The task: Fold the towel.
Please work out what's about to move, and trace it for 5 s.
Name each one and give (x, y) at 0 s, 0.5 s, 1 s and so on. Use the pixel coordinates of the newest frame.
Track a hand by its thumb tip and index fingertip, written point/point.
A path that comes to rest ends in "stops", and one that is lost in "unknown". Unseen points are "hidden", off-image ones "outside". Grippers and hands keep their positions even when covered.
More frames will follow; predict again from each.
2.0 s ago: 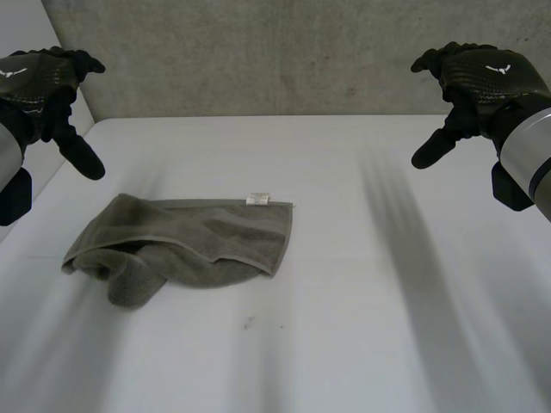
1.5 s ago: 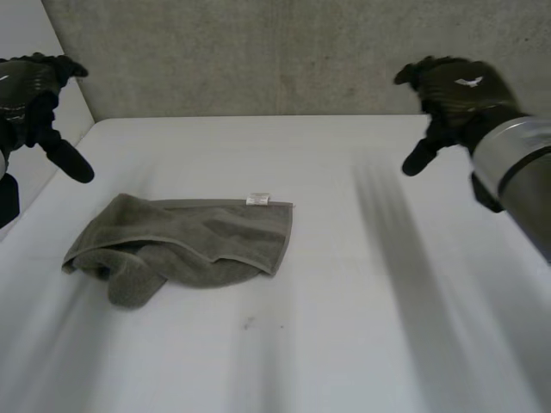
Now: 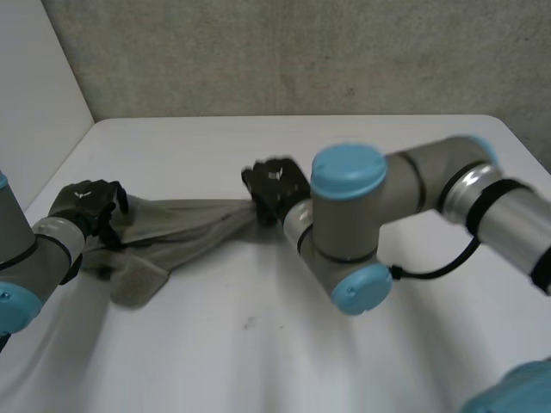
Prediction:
grey towel: (176, 238) (299, 176) (385, 169) (372, 196) (378, 199) (349, 225) (300, 263) (299, 264) (295, 235) (286, 162) (276, 153)
left hand: (115, 246)/(125, 209) (166, 187)/(178, 155) (251, 197)/(261, 139) (305, 234)/(311, 177) (307, 210)/(312, 170) (266, 211)/(275, 183) (199, 244)/(215, 207) (189, 276)/(207, 226) (187, 245)/(198, 211) (184, 111)/(192, 84) (180, 172)/(191, 151)
right hand: (264, 221)/(251, 191) (327, 89)/(311, 62) (371, 76)/(351, 49) (376, 119)/(356, 90) (394, 119)/(368, 83) (397, 176)/(372, 141) (383, 267)/(363, 239) (377, 277)/(359, 246) (376, 226)/(359, 197) (373, 96)/(357, 72) (369, 174)/(351, 146)

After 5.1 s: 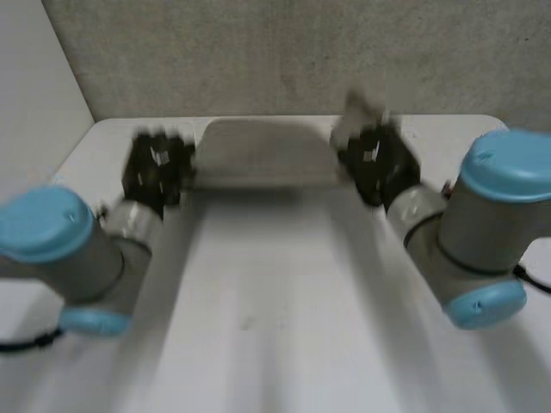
grey towel: (274, 155) (280, 223) (280, 219) (280, 219) (293, 110) (310, 141) (317, 230) (318, 232) (319, 233) (315, 232) (310, 230)
left hand: (179, 194)/(191, 175) (179, 299)/(190, 274) (152, 277)/(152, 248) (90, 176)/(108, 151) outside (163, 267)/(176, 241) (141, 258)/(154, 232) (122, 254)/(134, 228) (121, 256)/(132, 230) (121, 268)/(133, 242) (120, 286)/(134, 260)
right hand: (368, 200)/(350, 170) (385, 277)/(366, 250) (390, 266)/(369, 238) (448, 180)/(415, 152) outside (399, 286)/(374, 259) (425, 291)/(402, 242) (460, 307)/(434, 252) (467, 316)/(440, 269) (476, 305)/(451, 266) (497, 288)/(471, 256)

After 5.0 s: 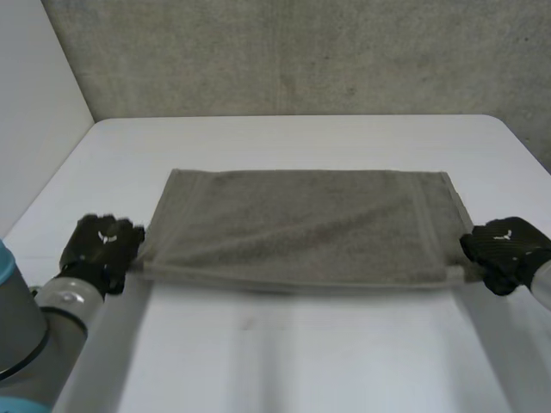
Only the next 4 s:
grey towel: (310, 230) (312, 259) (313, 248) (312, 248) (313, 248) (326, 251) (351, 259) (312, 261) (317, 262)
left hand: (120, 286)/(134, 260) (124, 270)/(143, 240) (161, 208)/(176, 175) (151, 213)/(169, 153) (145, 237)/(160, 157) (149, 252)/(160, 172) (149, 256)/(161, 175) (170, 268)/(185, 188) (255, 293)/(277, 221)
right hand: (497, 288)/(471, 256) (522, 274)/(501, 246) (481, 210)/(461, 174) (476, 221)/(454, 163) (486, 267)/(461, 217) (498, 249)/(477, 217) (439, 213)/(415, 173) (284, 302)/(243, 259) (413, 297)/(388, 260)

